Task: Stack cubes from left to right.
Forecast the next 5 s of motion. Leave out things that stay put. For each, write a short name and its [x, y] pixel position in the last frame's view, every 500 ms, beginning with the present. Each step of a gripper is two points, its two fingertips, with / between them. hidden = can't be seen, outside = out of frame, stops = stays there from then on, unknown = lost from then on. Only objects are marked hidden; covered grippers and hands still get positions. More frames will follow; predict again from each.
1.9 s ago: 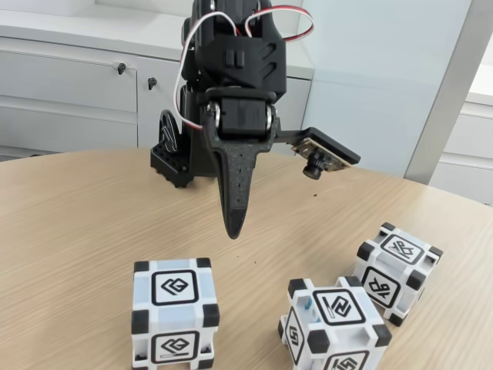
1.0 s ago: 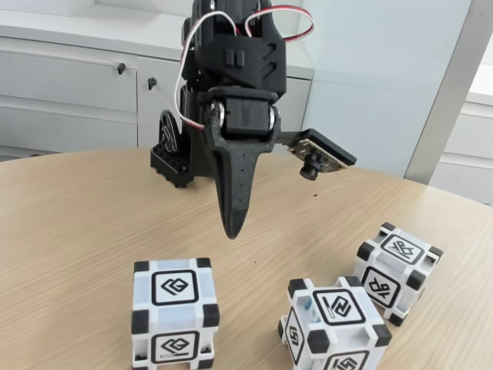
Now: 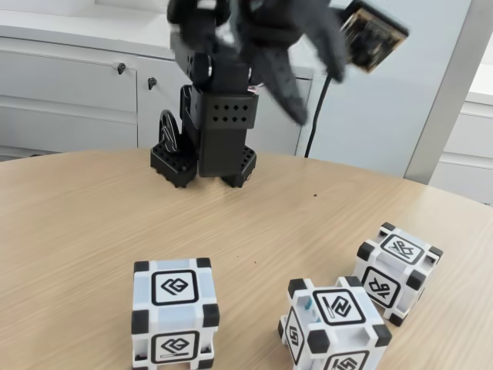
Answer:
white cube with crossed-loop symbol: [397, 274] [397, 274] [397, 274] [397, 274] [397, 274] [397, 274] [384, 268] [377, 266] [401, 246] [368, 149] [238, 157]
black robot gripper: [302, 122]/[340, 80] [371, 126]/[457, 109] [397, 165]/[481, 181] [396, 170]/[491, 174] [374, 200]/[472, 233] [350, 226]/[433, 271] [347, 249]/[418, 294] [345, 250]/[408, 293] [368, 227]/[442, 269] [327, 131]/[412, 161] [208, 150]/[261, 179]

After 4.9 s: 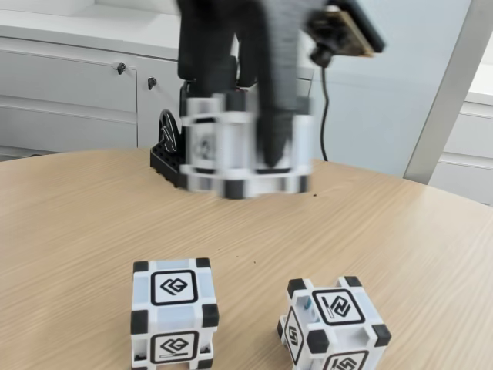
white cube with crossed-loop symbol: [246, 145] [202, 205] [179, 247] [183, 248] [176, 243] [170, 238] [167, 236] [175, 250] [173, 258] stops
black robot gripper: [216, 139]/[272, 165] [178, 194]/[216, 236] [157, 231]/[187, 285] [164, 235]/[189, 285] [162, 230]/[179, 280] [161, 225]/[168, 274] [161, 222]/[163, 271] [169, 224]/[179, 278] [168, 215]/[190, 275] [183, 182]/[213, 223] [245, 207]/[298, 261]

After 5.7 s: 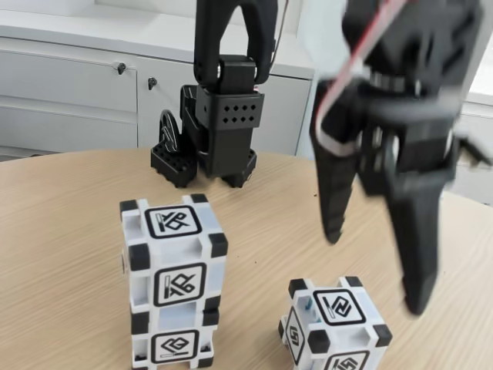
white cube with S-shaped symbol: [334, 333] [340, 345] [340, 345] [322, 330] [322, 330] [322, 330] [312, 328] [299, 318] [312, 286] [328, 182] [258, 105]
black robot gripper: [333, 243]/[416, 314] [334, 280]/[414, 360] [332, 278]/[413, 358] [355, 252]/[459, 310] [306, 261]/[396, 328] [283, 276]/[360, 352] [275, 298]/[344, 368] [274, 298]/[325, 362] [287, 262]/[345, 332] [292, 166]/[364, 220] [233, 100]/[279, 140]

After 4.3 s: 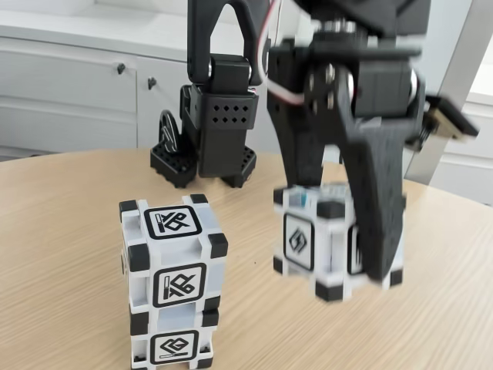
white cube with S-shaped symbol: [339, 239] [298, 118] [199, 84] [156, 128] [160, 161] [165, 158] [168, 158] [167, 158] [170, 171] [171, 181] [169, 180]
black robot gripper: [308, 217]/[377, 280] [262, 111]/[327, 153] [190, 83]/[208, 119] [158, 129]/[157, 170] [159, 162]/[161, 207] [165, 159]/[169, 203] [167, 159]/[172, 203] [166, 159]/[171, 203] [169, 168]/[175, 212] [171, 176]/[181, 221] [190, 87]/[205, 115]

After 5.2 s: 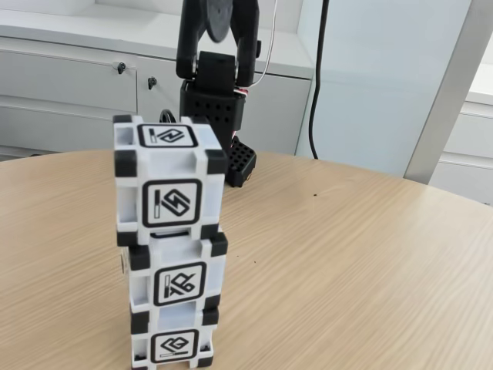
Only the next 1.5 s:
black robot gripper: [203, 28]/[218, 42] [270, 0]/[315, 11] outside outside

